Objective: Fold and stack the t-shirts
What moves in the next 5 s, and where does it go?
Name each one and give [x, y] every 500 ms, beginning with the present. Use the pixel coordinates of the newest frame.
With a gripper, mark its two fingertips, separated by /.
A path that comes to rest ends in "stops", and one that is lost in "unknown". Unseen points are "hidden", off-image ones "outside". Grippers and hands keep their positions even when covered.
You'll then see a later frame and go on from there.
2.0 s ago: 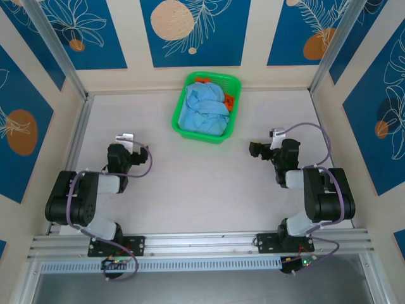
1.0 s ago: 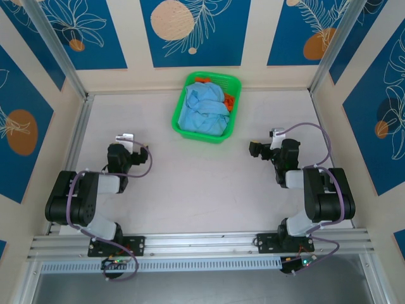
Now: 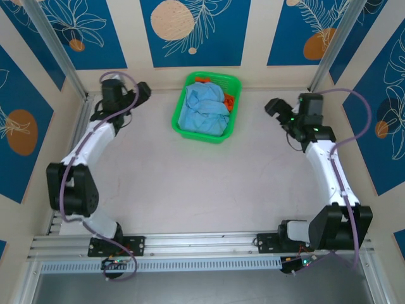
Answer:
light blue t-shirt: [204, 110] [204, 110] [204, 110] [204, 110] [206, 79] [153, 100] [120, 145] [126, 147] [131, 150] [138, 151] [147, 153]
green plastic basket: [206, 107] [206, 107] [206, 107] [206, 107] [206, 107] [206, 107] [212, 107] [242, 107] [272, 108] [293, 108] [299, 108]
orange t-shirt: [208, 106] [208, 106] [208, 106] [208, 106] [208, 106] [207, 106] [212, 106] [240, 106] [268, 106] [286, 107] [291, 108]
robot's left gripper: [129, 99]/[146, 88] [193, 104]/[209, 99] [204, 114]/[208, 112] [208, 99]/[208, 99] [194, 30]/[194, 30] [127, 13]/[127, 13] [117, 98]/[117, 98] [141, 120]/[141, 120] [156, 118]/[156, 118] [172, 115]/[172, 115] [184, 121]/[184, 121]
robot's right gripper: [270, 106]/[285, 121] [234, 141]/[250, 148] [238, 149]/[251, 154] [241, 151]/[253, 155] [239, 149]/[252, 155] [232, 138]/[245, 146] [226, 131]/[231, 133] [264, 132]/[268, 132] [294, 130]/[298, 131] [308, 128]/[324, 133] [240, 109]/[255, 112]

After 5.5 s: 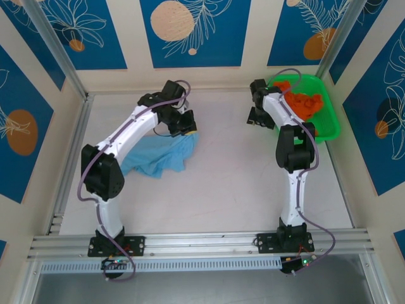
light blue t-shirt: [156, 155] [163, 155] [166, 156] [166, 156] [166, 156] [166, 153] [166, 151] [166, 152] [165, 151] [164, 145] [168, 128]
robot's left gripper: [195, 132]/[195, 132] [198, 126]/[217, 121] [139, 165]/[152, 155] [126, 178]/[134, 165] [128, 175]/[134, 167] [128, 151]/[128, 151] [130, 133]/[130, 133] [133, 135]/[133, 135] [131, 134]/[131, 134] [129, 122]/[129, 122] [116, 94]/[116, 94]
robot's right gripper: [254, 124]/[267, 127] [247, 112]/[263, 121] [212, 160]/[221, 165] [192, 167]/[199, 169] [193, 169]/[193, 169] [202, 151]/[202, 151] [192, 164]/[200, 166] [185, 167]/[194, 168] [190, 167]/[190, 167] [196, 150]/[197, 150] [236, 108]/[236, 108]

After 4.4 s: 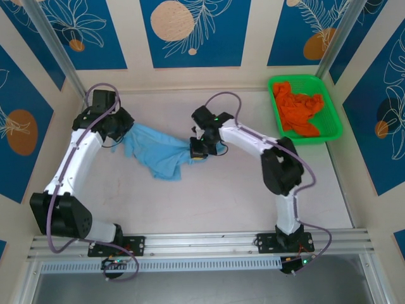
light blue t-shirt: [164, 149] [166, 128] [179, 130] [193, 132] [199, 140] [200, 153] [201, 165] [201, 168] [201, 168] [200, 167] [194, 164]
robot's left gripper: [130, 125]/[130, 125] [117, 98]/[117, 98] [117, 64]/[117, 64] [123, 62]/[123, 62] [115, 133]/[127, 113] [187, 137]/[205, 129] [196, 138]/[212, 138] [197, 135]/[210, 139] [196, 138]/[201, 141] [193, 129]/[193, 129] [152, 97]/[152, 97]
robot's right gripper: [194, 158]/[194, 158] [229, 115]/[230, 115] [251, 89]/[251, 89] [253, 81]/[254, 81] [222, 95]/[240, 105] [247, 147]/[264, 156] [249, 176]/[262, 184] [249, 176]/[263, 185] [248, 176]/[262, 186] [249, 181]/[258, 187] [246, 171]/[254, 176]

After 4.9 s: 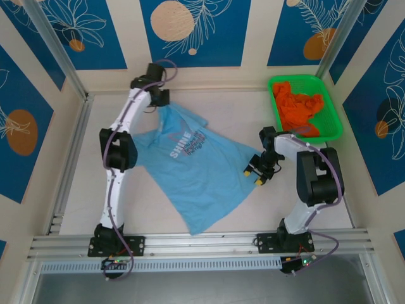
light blue t-shirt: [197, 167] [184, 151] [175, 139] [175, 139] [190, 150] [198, 154] [199, 153] [199, 153] [199, 153] [193, 157] [191, 158]
robot's left gripper: [162, 103]/[162, 103] [129, 100]/[138, 96] [114, 107]/[124, 101] [133, 158]/[141, 153] [149, 174]/[159, 169] [143, 160]/[158, 151] [140, 158]/[155, 159] [140, 161]/[149, 162] [138, 162]/[138, 162] [122, 166]/[122, 166] [108, 171]/[119, 164]
robot's right gripper: [248, 176]/[256, 182] [235, 153]/[246, 160] [202, 160]/[213, 165] [193, 175]/[202, 176] [218, 186]/[228, 188] [243, 178]/[255, 183] [238, 173]/[250, 178] [237, 174]/[250, 179] [238, 177]/[247, 181] [241, 181]/[245, 183] [238, 178]/[247, 182]

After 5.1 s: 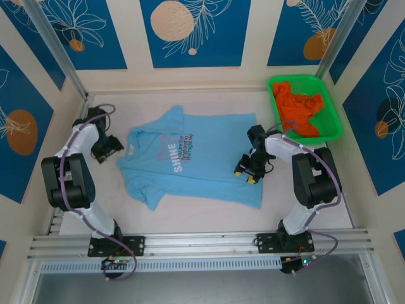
light blue t-shirt: [191, 158] [191, 157] [191, 156] [190, 147] stops
robot's left gripper: [108, 160]/[119, 153] [148, 145]/[151, 145] [149, 132]/[152, 131] [134, 126]/[142, 121] [126, 132]/[138, 123] [141, 195]/[143, 192] [147, 201]/[149, 198] [149, 198]/[151, 194] [149, 199]/[150, 196] [149, 196]/[149, 196] [142, 196]/[142, 196]
robot's right gripper: [238, 176]/[248, 181] [235, 157]/[242, 161] [236, 143]/[242, 148] [233, 127]/[240, 132] [225, 126]/[239, 135] [242, 182]/[255, 189] [242, 181]/[254, 189] [242, 180]/[254, 187] [249, 178]/[260, 187] [254, 178]/[264, 187] [258, 177]/[267, 186]

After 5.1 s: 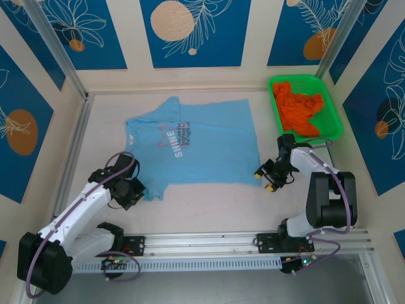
robot's left gripper: [140, 198]/[140, 198] [132, 212]/[132, 212] [128, 213]/[128, 213] [132, 214]/[132, 214] [135, 172]/[135, 172] [134, 153]/[134, 153] [132, 187]/[132, 187] [124, 210]/[124, 210] [126, 185]/[126, 185] [129, 156]/[129, 156] [121, 139]/[133, 127]
robot's right gripper: [258, 178]/[266, 187] [258, 184]/[263, 189] [262, 187]/[262, 188] [263, 180]/[263, 180] [261, 153]/[261, 153] [257, 144]/[257, 145] [258, 172]/[258, 172] [263, 193]/[263, 193] [261, 168]/[261, 169] [257, 150]/[257, 150] [256, 141]/[266, 148]

